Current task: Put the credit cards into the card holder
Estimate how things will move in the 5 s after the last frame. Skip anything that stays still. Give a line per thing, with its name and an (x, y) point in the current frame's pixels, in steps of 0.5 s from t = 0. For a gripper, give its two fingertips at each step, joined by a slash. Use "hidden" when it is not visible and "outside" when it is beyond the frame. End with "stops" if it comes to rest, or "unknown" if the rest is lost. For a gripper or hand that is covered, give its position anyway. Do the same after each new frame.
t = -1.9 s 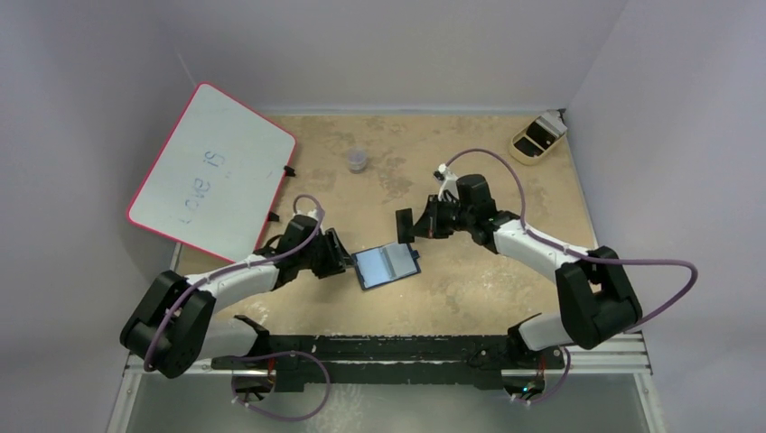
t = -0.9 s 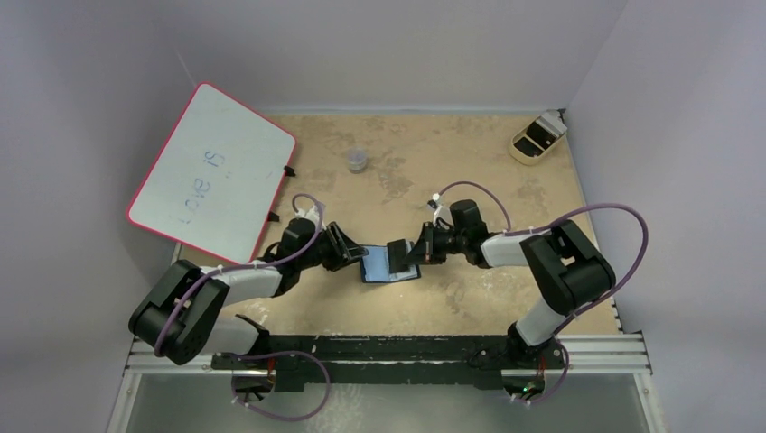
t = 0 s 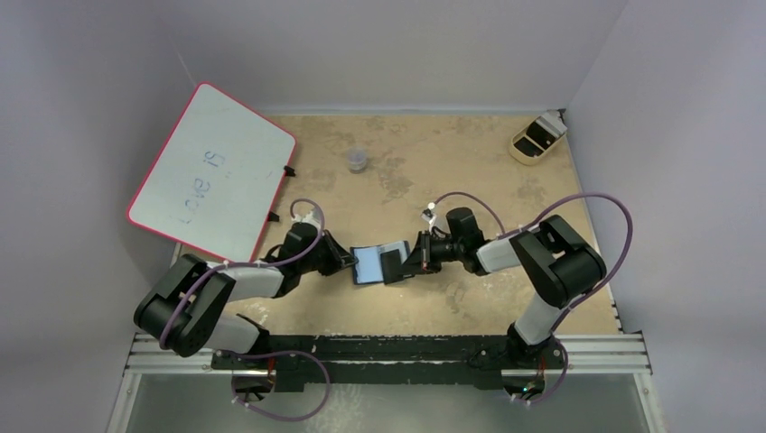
black credit card: (391, 267) (388, 263) (386, 260) (385, 260) (384, 259) (381, 258) (379, 263) (377, 264) (373, 264) (366, 266) (363, 264)
robot's right gripper: (397, 271)/(397, 271) (394, 267)/(394, 267) (391, 263)/(391, 263) (390, 263)/(390, 263) (389, 263)/(389, 263) (386, 262)/(386, 262) (385, 268)/(385, 268) (384, 257)/(390, 258) (378, 257)/(385, 258) (367, 264)/(374, 264) (366, 262)/(374, 259)

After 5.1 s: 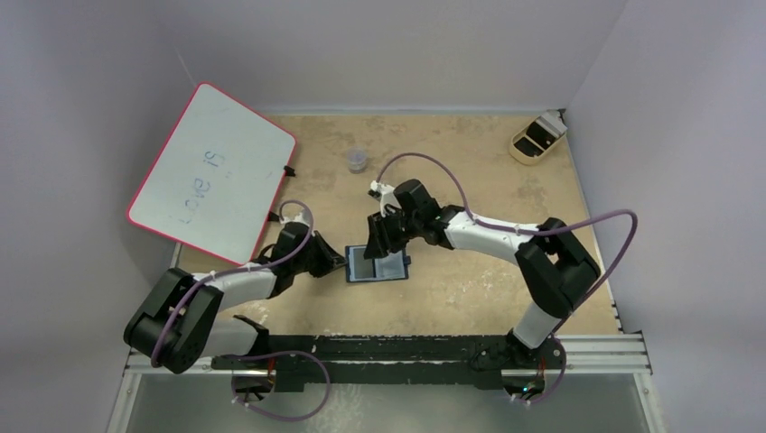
black credit card: (363, 263) (357, 261) (352, 259) (349, 259) (347, 260) (341, 261) (337, 260) (340, 254) (343, 250) hidden hidden
blue card holder: (377, 263) (370, 261) (365, 259) (361, 258) (360, 258) (354, 258) (349, 257) (352, 254) stops
robot's left gripper: (346, 260)/(346, 260) (338, 259)/(339, 258) (332, 257)/(333, 257) (330, 258)/(331, 257) (329, 258)/(330, 257) (324, 261)/(325, 260) (319, 259)/(320, 258) (334, 244)/(336, 241) (340, 242)/(342, 238) (352, 242)/(353, 239) (352, 242)/(353, 240)
robot's right gripper: (365, 255)/(373, 251) (378, 233)/(382, 224) (396, 258)/(398, 246) (389, 256)/(390, 244) (385, 258)/(385, 246) (380, 247)/(381, 245) (369, 243)/(370, 242) (362, 240)/(362, 239) (359, 242)/(360, 241) (359, 244)/(359, 243) (360, 248)/(361, 246)

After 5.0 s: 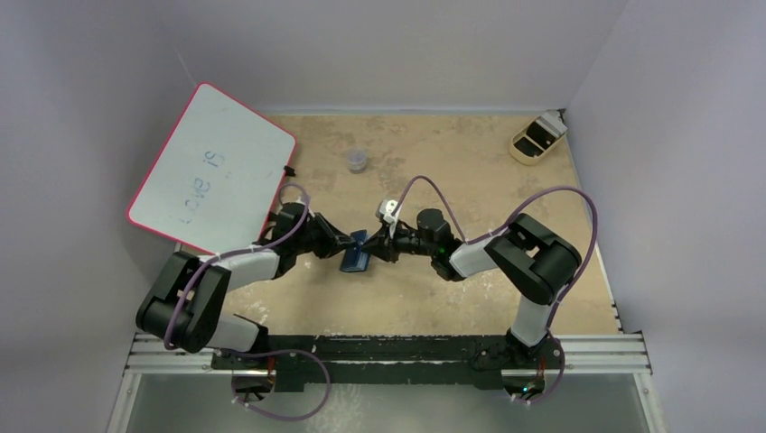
robot's left gripper: (352, 242)/(354, 240) (351, 243)/(353, 242) (342, 244)/(349, 240) (332, 251)/(339, 247) (332, 253)/(338, 250) (334, 254)/(340, 251) (340, 253)/(345, 250) stops

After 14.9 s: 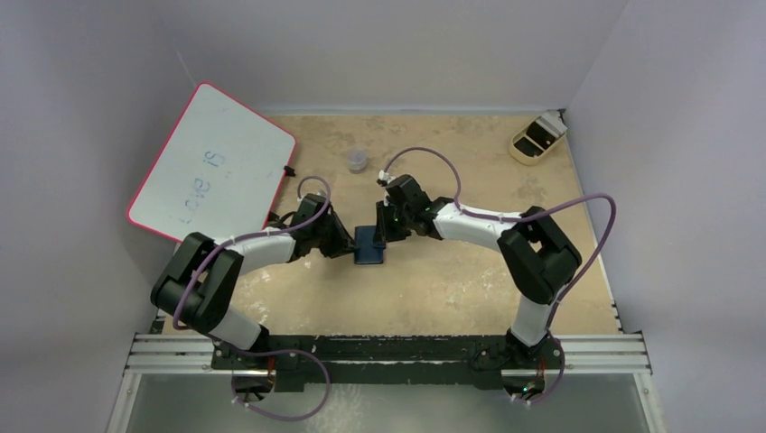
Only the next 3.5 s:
robot's left gripper: (354, 248)/(358, 245) (354, 248)/(358, 246) (354, 249)/(358, 246) (354, 249)/(358, 246) (354, 248)/(358, 246) (354, 248)/(358, 246) (334, 221)/(350, 212) (292, 180)/(316, 177)
robot's right gripper: (375, 240)/(376, 240) (375, 241)/(377, 241) (373, 240)/(374, 240) (372, 240)/(372, 240) (373, 239)/(373, 239) (372, 239)/(372, 239) (366, 222)/(372, 220) (378, 188)/(408, 179)

